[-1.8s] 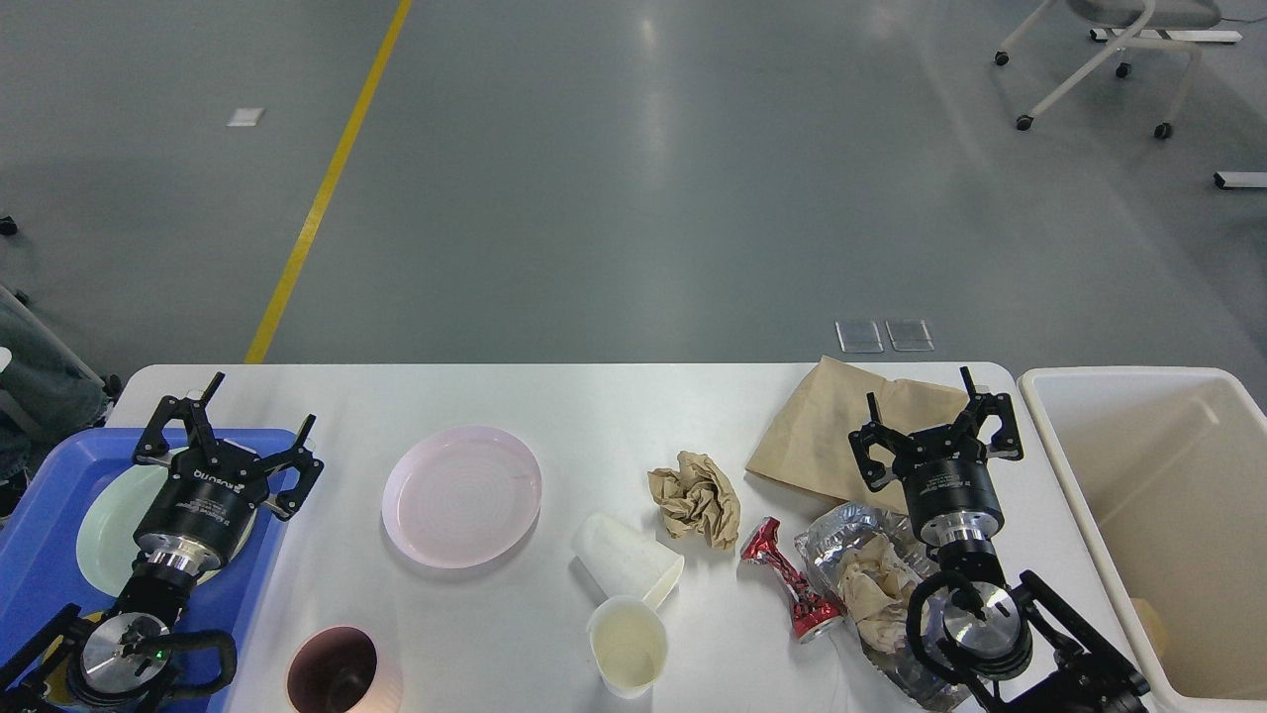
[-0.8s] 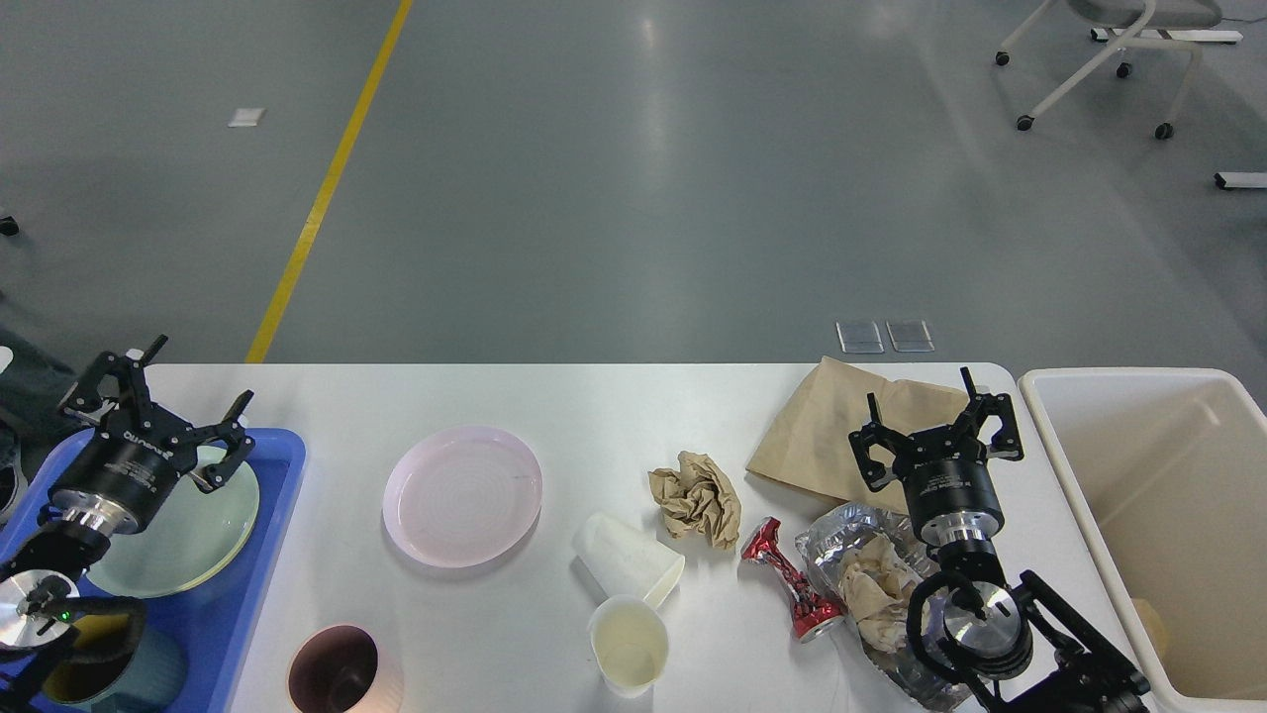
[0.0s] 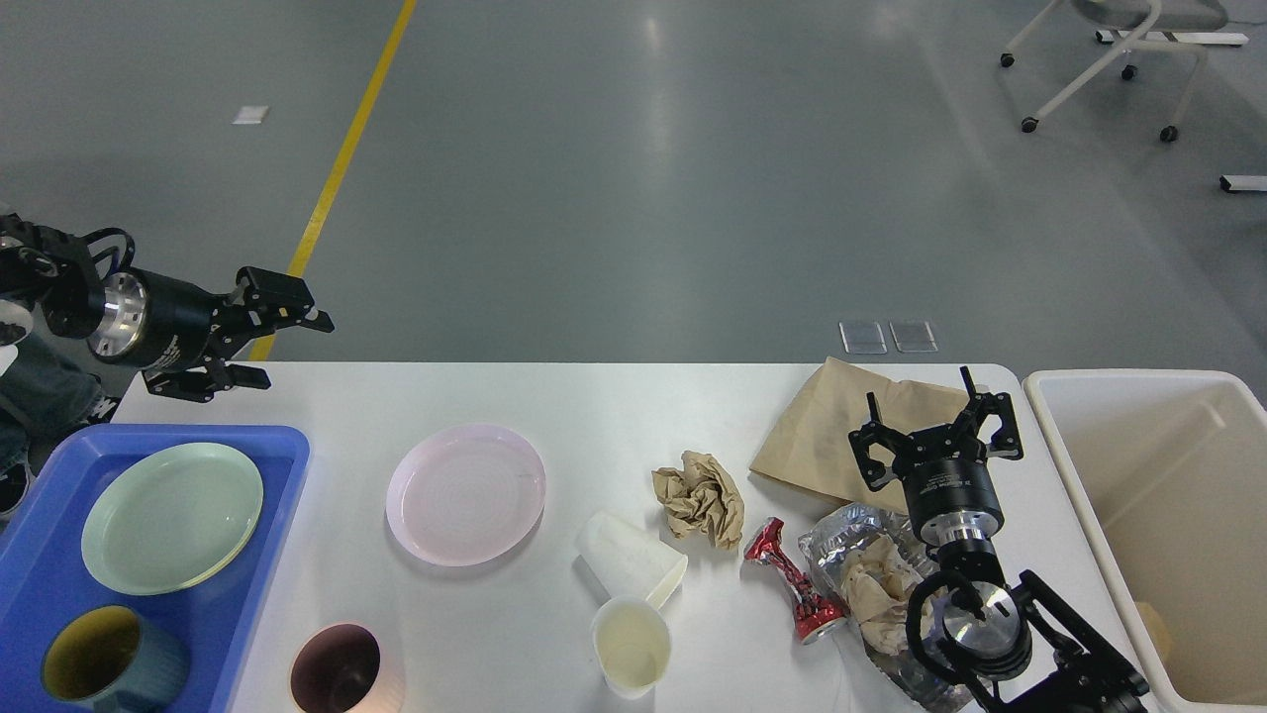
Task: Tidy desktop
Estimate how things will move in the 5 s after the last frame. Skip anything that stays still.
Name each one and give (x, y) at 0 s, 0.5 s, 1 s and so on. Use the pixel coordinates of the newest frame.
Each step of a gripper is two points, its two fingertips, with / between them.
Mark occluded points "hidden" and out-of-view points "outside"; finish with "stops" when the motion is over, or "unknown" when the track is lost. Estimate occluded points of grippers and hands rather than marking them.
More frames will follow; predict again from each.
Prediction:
pink mug: (342, 675) (342, 675) (342, 675) (342, 675) (342, 675) (342, 675) (342, 675) (342, 675) (319, 603) (295, 530) (230, 490)
left gripper: (331, 327)/(267, 382) (390, 371)/(271, 394) (403, 384)/(255, 394) (394, 459)/(254, 470) (372, 589)/(264, 584) (354, 661)/(282, 648) (346, 664)/(294, 662) (340, 654)/(299, 664) (303, 568)/(261, 581) (265, 483)/(222, 498) (184, 445)/(140, 466)

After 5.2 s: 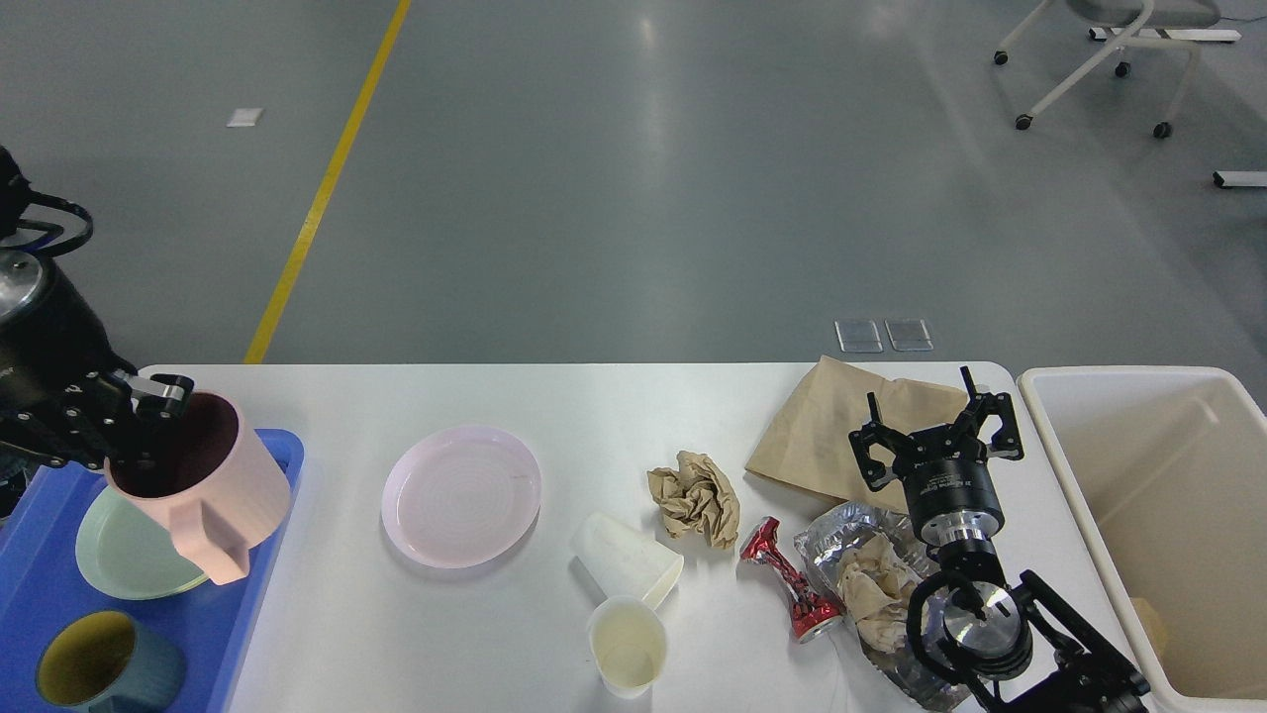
pink mug: (202, 481) (72, 511) (10, 568) (14, 617) (2, 639) (10, 691) (4, 674) (6, 660) (8, 650) stops
left gripper: (150, 440)/(107, 463) (19, 463)/(1, 483) outside outside outside outside outside outside outside outside (154, 277)/(40, 291)

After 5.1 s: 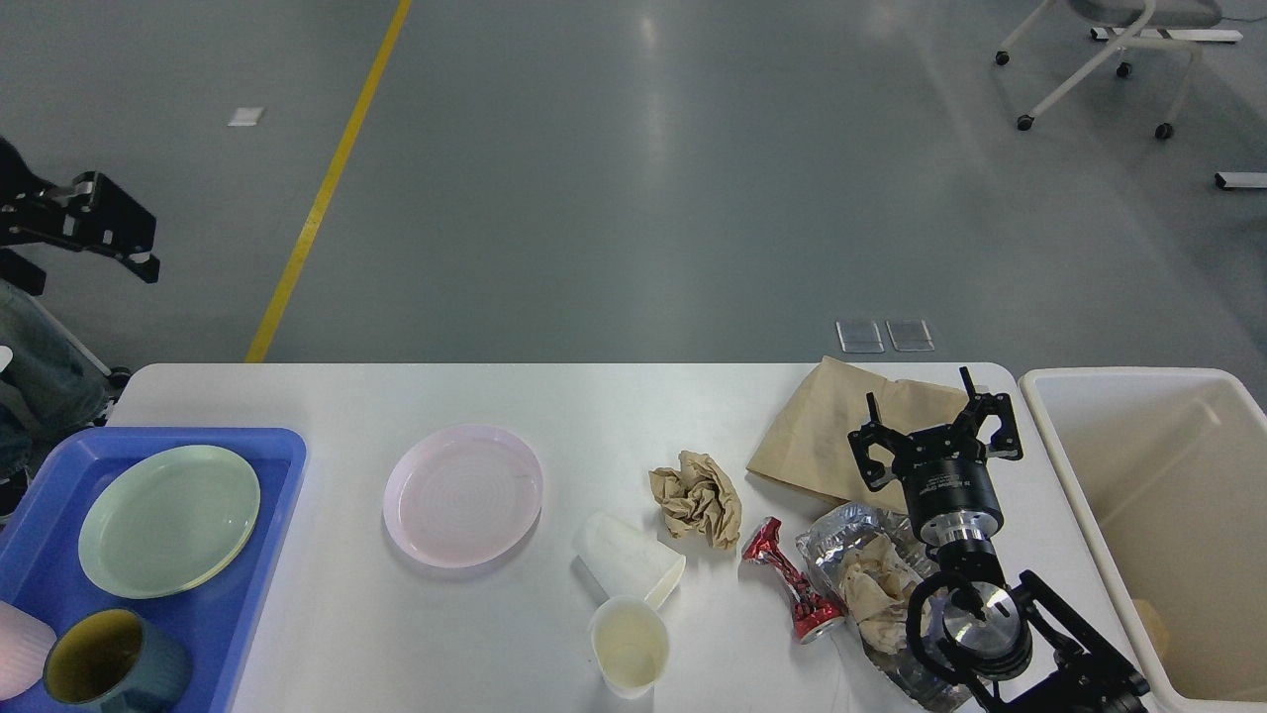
left gripper: (154, 277)/(40, 291) (316, 328)/(167, 350) (356, 374)/(194, 394) (380, 413)/(255, 436) (408, 455)/(315, 498) (420, 478)/(344, 539) (437, 495)/(372, 560) (441, 519)/(398, 571) (430, 530)/(407, 566) (422, 540)/(409, 564) (406, 536)/(402, 559)

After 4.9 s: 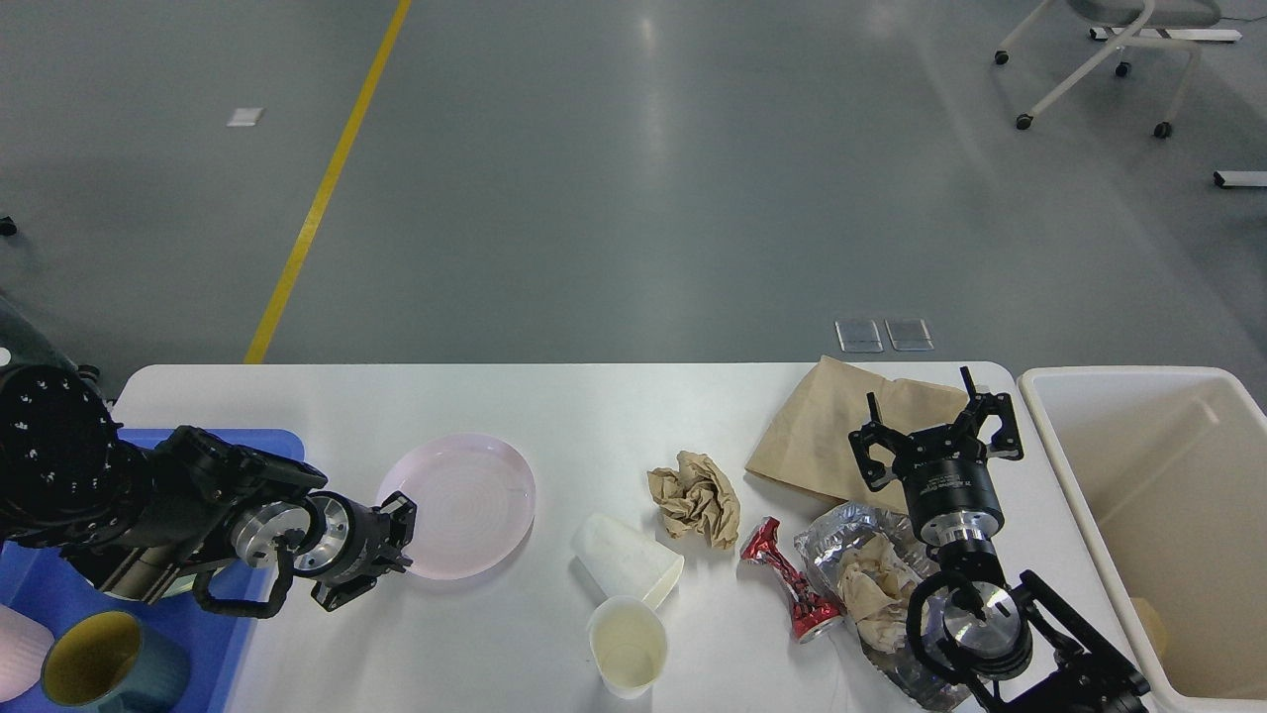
pink plate: (455, 507) (446, 493) (430, 425) (431, 384) (290, 364) (161, 403) (130, 473) (137, 500) (154, 513) (166, 519) (166, 519)
left gripper: (410, 539)/(406, 562) (392, 527)/(388, 549) (353, 453)/(351, 478) (330, 407)/(333, 433) (182, 393)/(192, 417) (68, 439)/(79, 461) (52, 513)/(61, 534) (62, 538)/(67, 560) (76, 534)/(68, 567) (106, 491)/(63, 548) (154, 391)/(120, 461)

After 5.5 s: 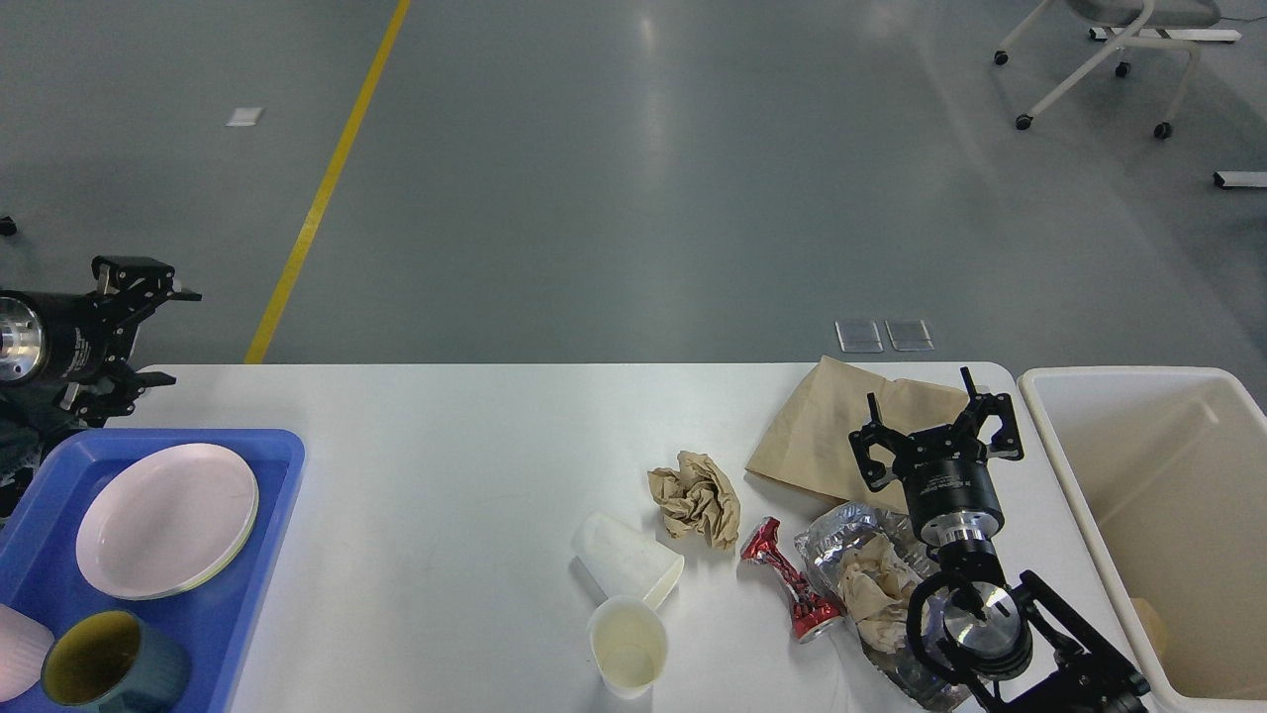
left gripper: (200, 297)/(174, 380) (219, 267)/(254, 339) (226, 275)/(316, 323) (205, 308)/(301, 350) (183, 312)/(283, 349) (182, 327)/(283, 361) (211, 322)/(308, 357) stops

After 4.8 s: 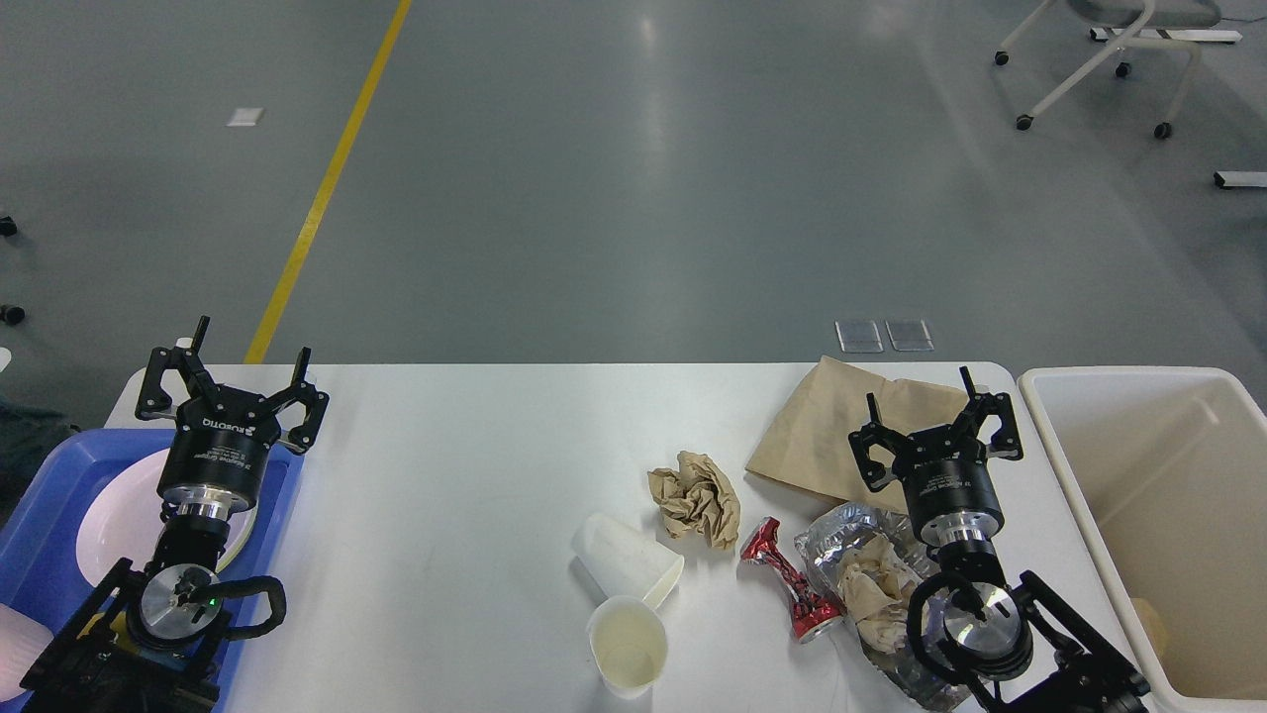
right gripper: (871, 394)/(964, 368) (872, 386)/(967, 361) (878, 390)/(973, 362) (886, 387)/(980, 355) (903, 358)/(986, 306) (936, 341)/(963, 260) (969, 361)/(918, 293) (1005, 408)/(909, 372) (1039, 454)/(901, 447) (1071, 511)/(944, 480) (1111, 584)/(998, 523)

